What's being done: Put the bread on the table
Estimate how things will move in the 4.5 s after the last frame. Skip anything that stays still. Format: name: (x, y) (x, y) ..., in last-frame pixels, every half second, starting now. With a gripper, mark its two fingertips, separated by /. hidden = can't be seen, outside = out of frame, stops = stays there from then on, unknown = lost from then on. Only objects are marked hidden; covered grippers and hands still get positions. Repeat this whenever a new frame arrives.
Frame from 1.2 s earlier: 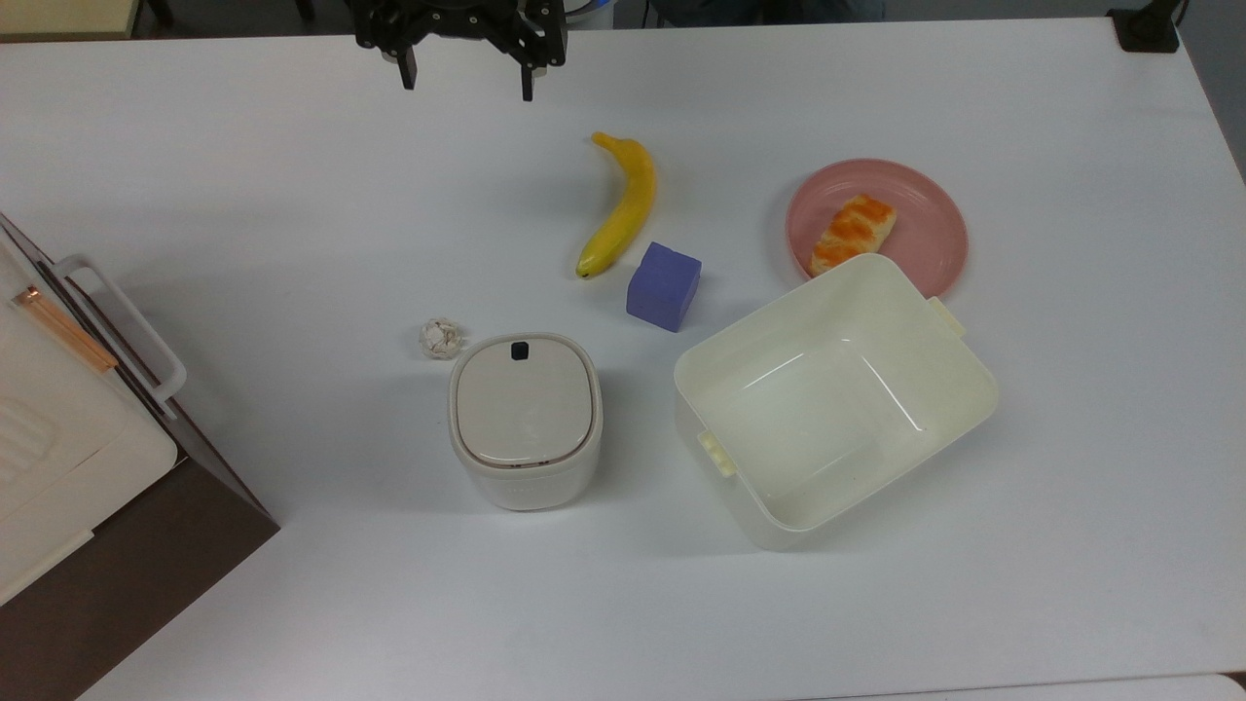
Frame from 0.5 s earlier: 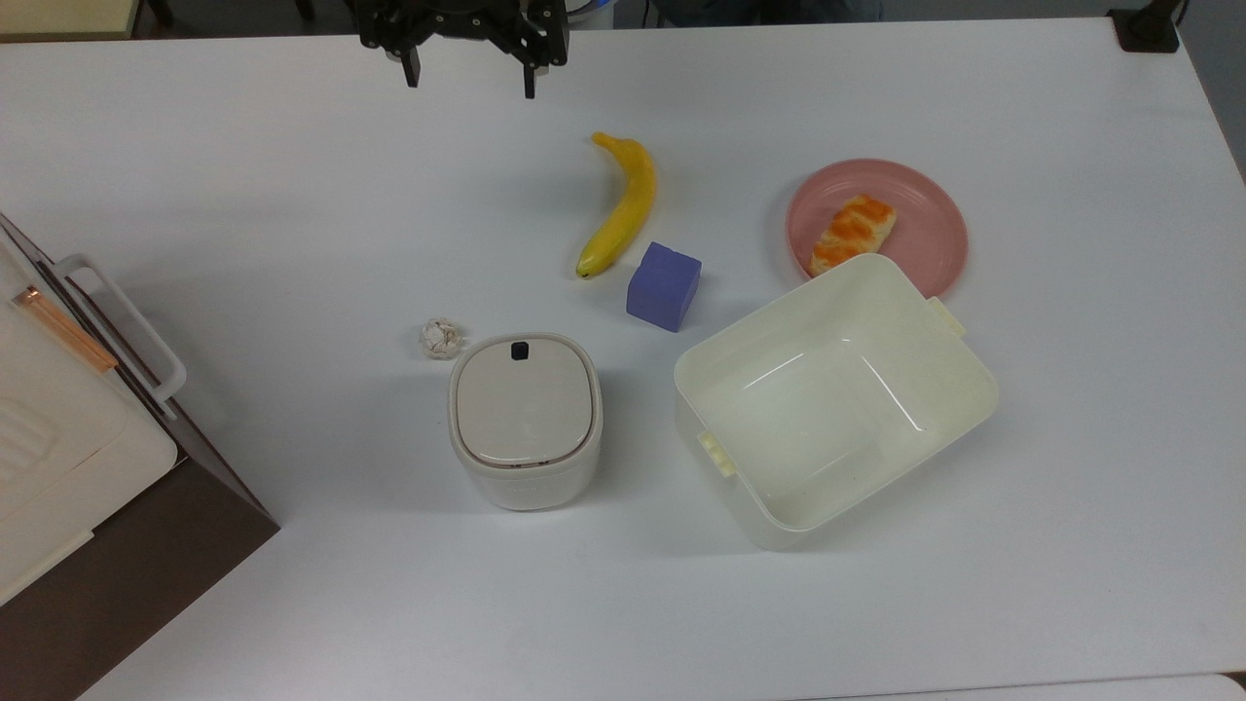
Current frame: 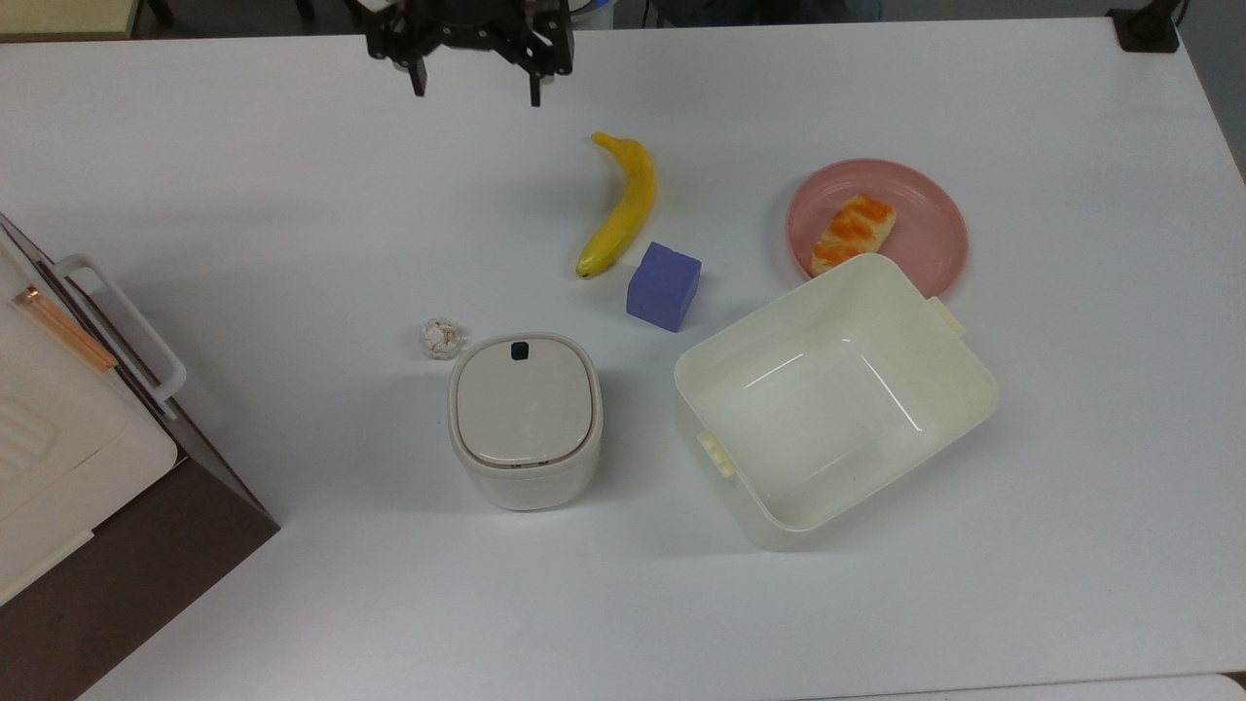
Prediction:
toasted bread roll: (853, 236) (853, 236) (853, 236) (853, 236) (863, 232) (873, 228) (798, 217) (667, 203) (538, 226) (506, 232)
pink plate: (876, 234) (876, 234) (876, 234) (876, 234) (875, 233) (862, 225) (853, 220) stops
gripper: (426, 95)/(534, 106) (552, 123)/(654, 125) (770, 135)/(866, 143) (815, 190)/(898, 199) (806, 226)/(884, 237) (825, 231)/(885, 242) (857, 219)/(873, 221) (680, 179)/(691, 180) (522, 206)/(538, 208) (473, 214)/(553, 228)

